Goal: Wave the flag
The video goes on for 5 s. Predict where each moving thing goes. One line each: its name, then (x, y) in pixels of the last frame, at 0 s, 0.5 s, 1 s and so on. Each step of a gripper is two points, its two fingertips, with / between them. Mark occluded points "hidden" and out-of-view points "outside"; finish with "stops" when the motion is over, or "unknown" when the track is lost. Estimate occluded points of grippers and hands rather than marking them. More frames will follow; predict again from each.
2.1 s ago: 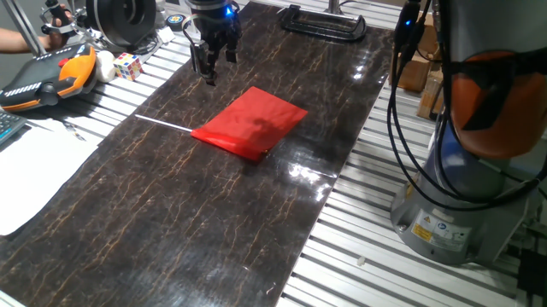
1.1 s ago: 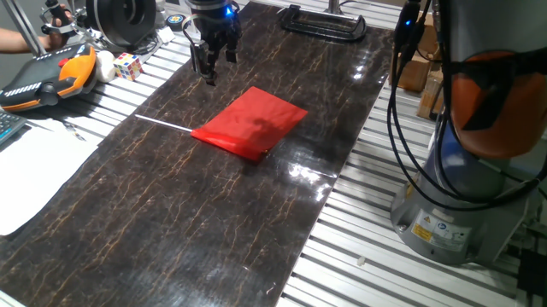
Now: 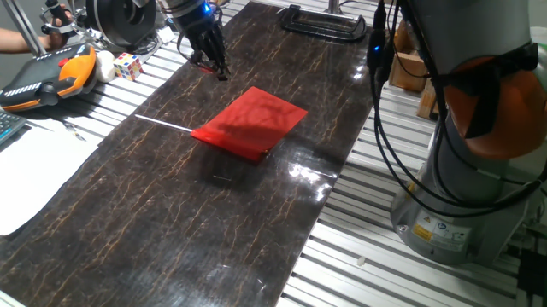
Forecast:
gripper: (225, 79)/(227, 74) (226, 76)/(226, 76) (226, 76)/(226, 76) (226, 76)/(226, 76) (226, 76)/(226, 76) (226, 76)/(226, 76) (225, 76)/(225, 76) (225, 76)/(225, 76) (224, 77)/(224, 77) (205, 84)/(205, 84) (189, 92)/(189, 92)

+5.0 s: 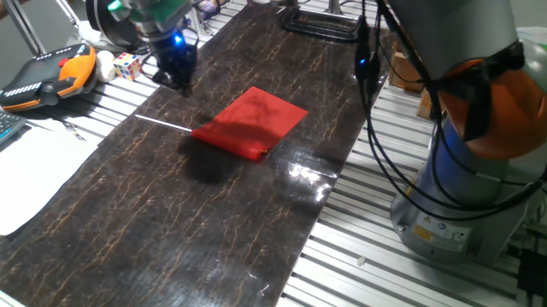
gripper: (185, 94)/(185, 94) (178, 102)/(178, 102) (177, 106)/(177, 106) (177, 106)/(177, 106) (172, 113)/(177, 108) (169, 120)/(177, 110) (169, 126)/(177, 115) (170, 128)/(177, 118) (171, 129)/(177, 121) (172, 127)/(175, 123) (173, 125)/(174, 125)

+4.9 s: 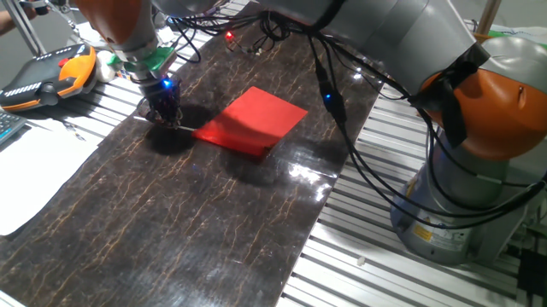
red flag with white pole: (246, 124) (247, 123) (247, 123) (247, 127) (246, 131) (246, 135) (246, 139) (248, 138) (249, 138) (250, 136) (250, 133)
gripper: (173, 126)/(174, 125) (173, 123)/(173, 123) (174, 115)/(174, 115) (180, 105)/(181, 105) (182, 102)/(182, 102) (184, 100)/(184, 100) (189, 94)/(189, 94) (189, 94)/(190, 94) (190, 93)/(190, 93) (190, 93)/(190, 92) (190, 89)/(190, 89)

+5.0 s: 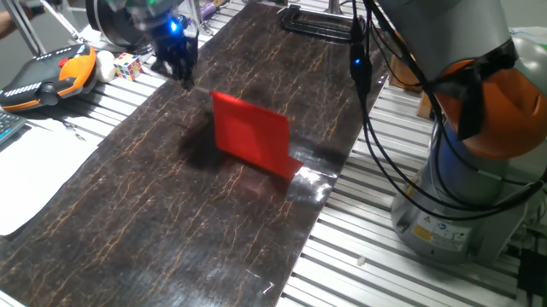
red flag with white pole: (250, 133) (263, 113) (275, 93) (269, 91) (255, 104) (255, 104) (260, 99) (272, 87) (277, 77) (281, 69) (281, 60)
gripper: (190, 88)/(190, 88) (201, 62)/(201, 62) (208, 39)/(208, 39) (203, 27)/(204, 27) (201, 30)/(201, 30) (201, 30)/(202, 30) (203, 28)/(203, 28) (204, 26)/(204, 26) stops

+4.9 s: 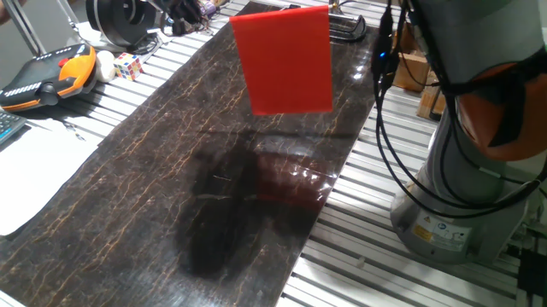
red flag with white pole: (281, 61) (279, 55) (278, 67) (276, 79) (271, 92) (263, 101) (256, 108) (258, 102) (271, 84) (277, 74) (273, 82)

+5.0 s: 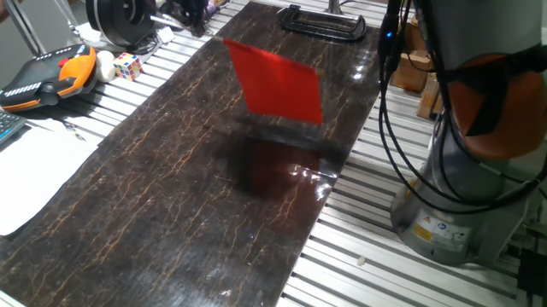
red flag with white pole: (273, 82) (263, 108) (249, 117) (256, 104) (271, 84) (282, 69) (280, 63) (274, 71) (268, 95) (257, 114) (250, 122)
gripper: (201, 33)/(201, 33) (198, 43)/(198, 43) (198, 38)/(198, 38) (205, 21)/(205, 21) (208, 17)/(208, 16) (214, 13)/(214, 13) (210, 17)/(210, 17) (200, 30)/(200, 30) (197, 39)/(197, 39) (196, 43)/(196, 43) (194, 43)/(195, 43)

